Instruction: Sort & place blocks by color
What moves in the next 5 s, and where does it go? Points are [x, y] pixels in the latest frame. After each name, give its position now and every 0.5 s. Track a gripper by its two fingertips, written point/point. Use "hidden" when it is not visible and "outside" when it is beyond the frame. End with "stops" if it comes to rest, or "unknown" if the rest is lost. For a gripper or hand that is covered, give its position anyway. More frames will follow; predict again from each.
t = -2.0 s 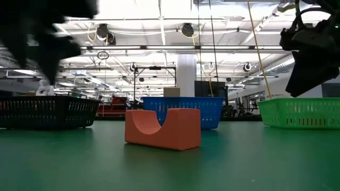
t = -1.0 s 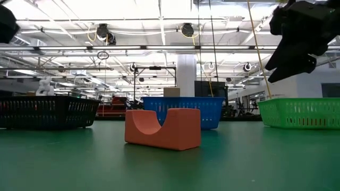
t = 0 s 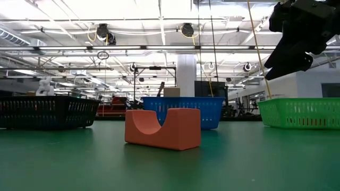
tan wooden block: hidden hidden [121, 39] hidden hidden hidden hidden hidden hidden hidden [173, 24]
robot's left gripper: outside outside [121, 45]/[126, 37] outside outside outside outside outside outside outside outside
robot's right gripper: [264, 71]/[266, 81] [262, 68]/[264, 79] [243, 40]/[245, 58] outside/[235, 28] outside outside outside outside outside outside [174, 26]/[174, 29]

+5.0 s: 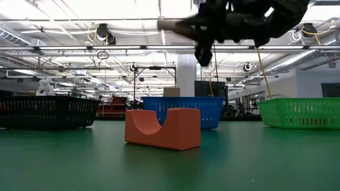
red arch block: [163, 129] [163, 129] [163, 129] [163, 129] [163, 129] [164, 129] [166, 129] [169, 129] [171, 125] [162, 102] [205, 39]
tan wooden block: [173, 24] [181, 70] hidden hidden hidden hidden hidden hidden hidden hidden hidden
robot's left gripper: outside [145, 28]/[147, 14] [118, 28]/[110, 12] [112, 21]/[99, 5] [107, 15]/outside outside outside outside outside outside outside
robot's right gripper: [174, 26]/[174, 29] [182, 70]/[183, 74] [181, 57]/[182, 72] [201, 17]/[194, 38] [201, 34]/[188, 53] [161, 78]/[153, 90] [168, 120]/[162, 120] [180, 137]/[170, 135] [176, 135]/[171, 135] [171, 102]/[168, 104] [206, 33]/[204, 34]

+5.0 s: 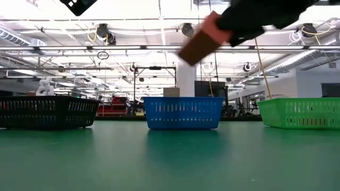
red arch block: [205, 39] [266, 56] [310, 81] [315, 90] [308, 89] [306, 93] [304, 103] [303, 112] [303, 116] stops
robot's left gripper: outside [71, 18]/outside outside outside outside outside outside outside outside outside outside
robot's right gripper: [206, 33]/[204, 34] [268, 46]/[268, 47] [310, 80]/[310, 81] [317, 90]/[317, 91] [309, 83]/[309, 89] [306, 81]/[307, 88] [297, 82]/[299, 87] [286, 79]/[288, 85] [283, 76]/[285, 83] [266, 56]/[269, 70] [255, 37]/[255, 56]

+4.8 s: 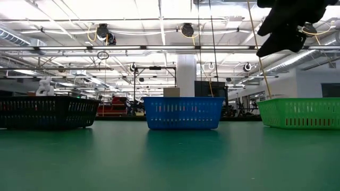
blue block: hidden hidden [62, 77] [57, 103] hidden hidden hidden hidden hidden hidden hidden
robot's left gripper: outside [41, 51]/[31, 49] [70, 83]/[68, 88] [64, 97]/[59, 105] [73, 73]/[64, 78] [75, 20]/[67, 9] outside [69, 0]/outside [67, 21]/[39, 2] [67, 30]/[38, 14] [67, 34]/[39, 21]
robot's right gripper: [257, 41]/[258, 59] [241, 9]/[242, 36] outside/[230, 14] outside/[230, 14] outside/[224, 10] [232, 22]/[234, 39] [246, 32]/[241, 52] [250, 43]/[245, 62] [251, 44]/[245, 61] [253, 50]/[247, 67] [257, 59]/[250, 75]

